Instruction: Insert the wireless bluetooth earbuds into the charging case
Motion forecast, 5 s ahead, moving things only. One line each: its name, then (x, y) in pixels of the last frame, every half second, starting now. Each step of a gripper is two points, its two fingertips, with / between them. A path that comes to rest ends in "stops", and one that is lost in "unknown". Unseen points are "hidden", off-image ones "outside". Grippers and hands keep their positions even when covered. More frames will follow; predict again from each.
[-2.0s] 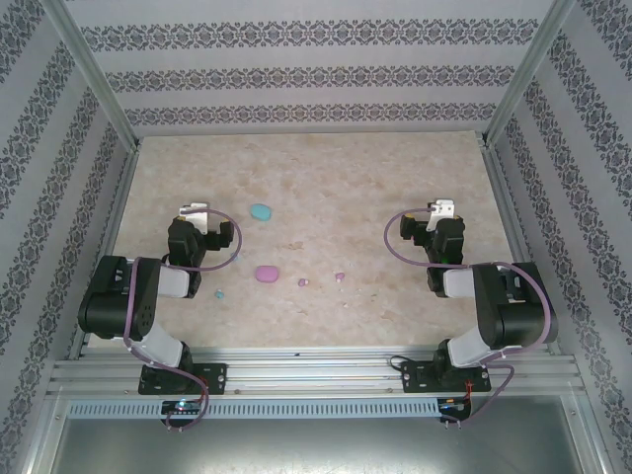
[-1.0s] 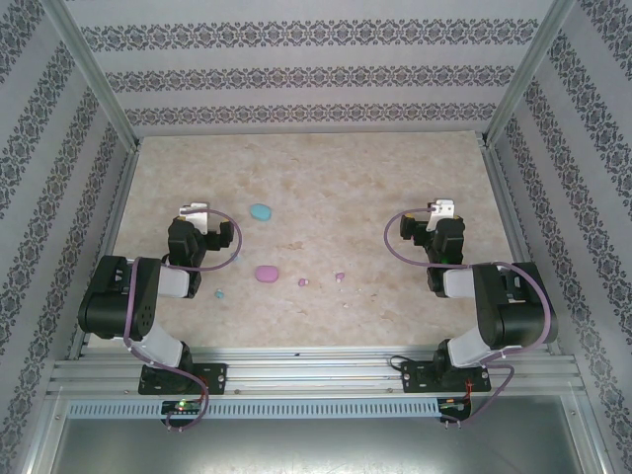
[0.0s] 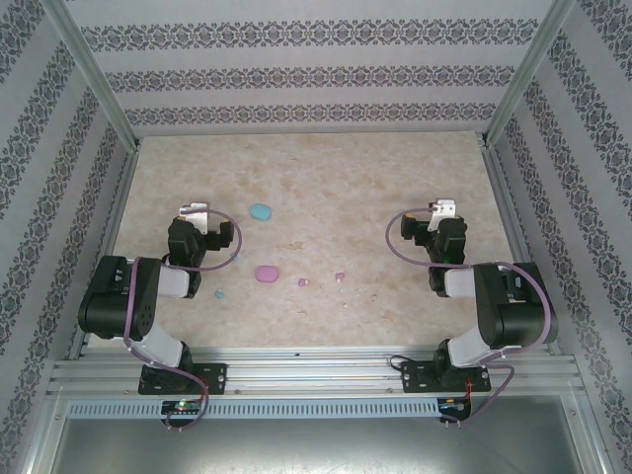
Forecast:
robot's left gripper: (191, 216)/(225, 218) (172, 196)/(208, 193) (180, 234)/(216, 229) (200, 262)/(232, 254) (201, 263)/(232, 252) (201, 264)/(232, 253) (207, 263)/(234, 253) (230, 254)/(247, 244) (204, 261)/(224, 246) (203, 262)/(223, 248) (211, 262)/(228, 249)
robot's right gripper: (411, 214)/(445, 215) (411, 191)/(448, 193) (291, 246)/(317, 225) (272, 280)/(288, 253) (265, 281)/(277, 255) (268, 283)/(276, 262) (270, 278)/(277, 265) (280, 262)/(290, 248) (265, 269)/(278, 251) (265, 278)/(279, 258) (269, 274)/(275, 264)

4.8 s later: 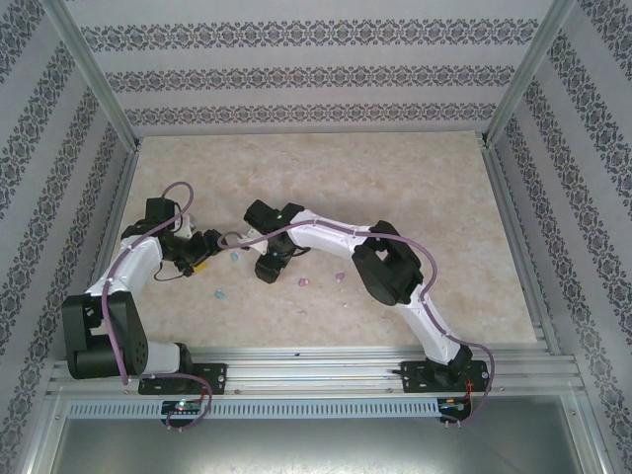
pink charging case: hidden hidden hidden (301, 245) (301, 245) (303, 236) (303, 224) (301, 214) (299, 203) stops
robot's left gripper: (206, 263)/(225, 249) (221, 257)/(233, 246) (256, 249)/(266, 240) (287, 244)/(293, 237) (297, 247)/(300, 243) (297, 236)/(299, 233) (293, 219)/(295, 215) (292, 204)/(293, 200) (293, 197)/(293, 193) stops
robot's right gripper: (267, 276)/(277, 261) (277, 277)/(283, 267) (298, 258)/(306, 249) (298, 256)/(305, 247) (297, 257)/(304, 248) (302, 247)/(317, 237) (317, 217)/(336, 222) (308, 204)/(322, 215) (301, 193)/(311, 204) (297, 191)/(300, 197) (296, 193)/(299, 198)

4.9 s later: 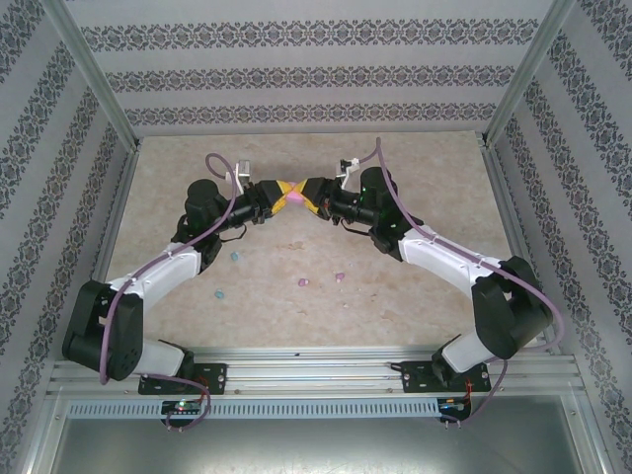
pink charging case: (295, 197) (303, 203) (309, 214) (307, 221) (305, 225) (306, 228) stops
robot's left gripper: (289, 192)/(290, 189) (276, 190)/(285, 195) (280, 214)/(286, 242) (298, 223)/(302, 246) (303, 218)/(310, 242) (306, 225)/(310, 241) (307, 230)/(309, 240) stops
robot's right gripper: (296, 190)/(299, 196) (303, 196)/(305, 201) (312, 213)/(315, 217) (313, 217)/(316, 221) (307, 224)/(310, 228) (309, 226)/(312, 230) (310, 227)/(313, 232) (325, 218)/(336, 218) (311, 246)/(324, 229) (312, 239)/(317, 231) (311, 231)/(317, 225)

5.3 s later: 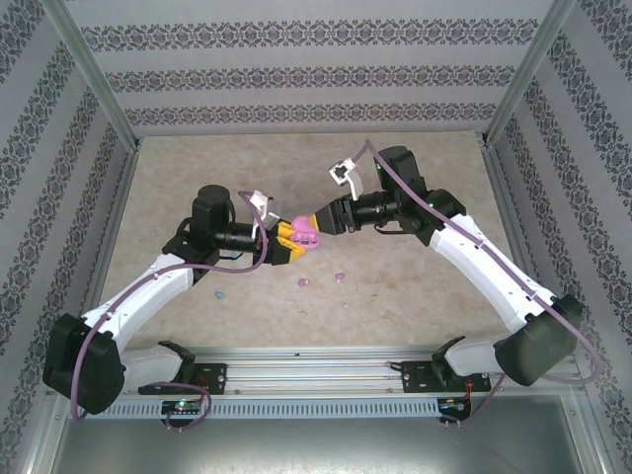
pink charging case: (304, 232) (304, 230) (301, 225) (294, 220) (279, 215) (268, 225) (266, 226) (260, 223) (256, 221) (256, 223) (257, 227)
robot's left gripper: (304, 240)/(304, 249) (304, 235)/(304, 244) (300, 229)/(301, 237) (293, 223)/(295, 230) (276, 219)/(280, 226) (266, 231)/(271, 237) (265, 232)/(270, 238) (262, 233)/(267, 239) (254, 227)/(260, 233) (253, 228)/(260, 234) (255, 232)/(261, 238)
robot's right gripper: (311, 220)/(319, 216) (309, 215)/(319, 212) (312, 211)/(323, 210) (318, 220)/(331, 222) (312, 258)/(324, 261) (291, 284)/(306, 289) (288, 281)/(306, 287) (285, 280)/(304, 284) (286, 275)/(307, 275) (278, 279)/(293, 280) (276, 284)/(294, 285)

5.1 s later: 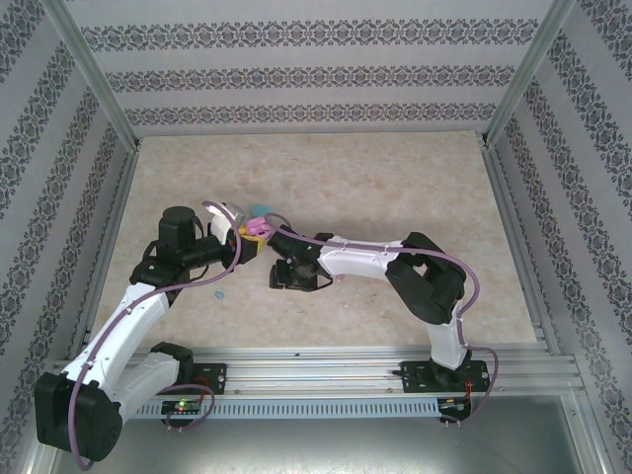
pink charging case: (258, 228) (258, 228) (259, 229) (259, 230) (259, 231) (260, 232) (261, 233) (266, 232) (277, 234) (286, 240) (287, 242)
robot's left gripper: (255, 234)/(261, 240) (256, 235)/(262, 241) (256, 235)/(262, 241) (257, 236)/(262, 242) (257, 237)/(263, 243) (258, 238)/(263, 244) (259, 238)/(264, 245) (264, 237)/(268, 244) (278, 240)/(282, 248) (288, 243)/(291, 252) (289, 245)/(292, 254)
robot's right gripper: (277, 284)/(295, 286) (290, 277)/(308, 280) (294, 275)/(312, 279) (301, 273)/(314, 277) (302, 270)/(310, 273) (303, 272)/(310, 275) (304, 271)/(308, 272) (314, 265)/(317, 266) (320, 264)/(323, 264) (303, 251)/(306, 251) (291, 245)/(294, 245)

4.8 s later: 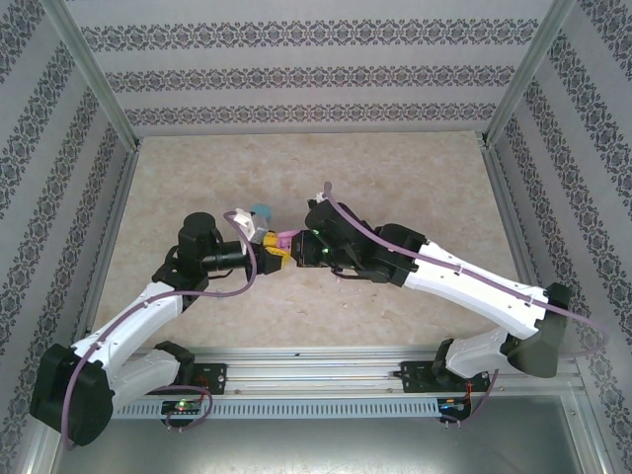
robot's right gripper: (295, 246)/(298, 247) (288, 244)/(291, 244) (287, 247)/(291, 247) (286, 249)/(291, 248) (283, 249)/(294, 248) (288, 245)/(302, 244) (320, 246)/(334, 246) (342, 269)/(354, 272) (330, 280)/(346, 284) (322, 277)/(338, 279) (325, 274)/(341, 276)

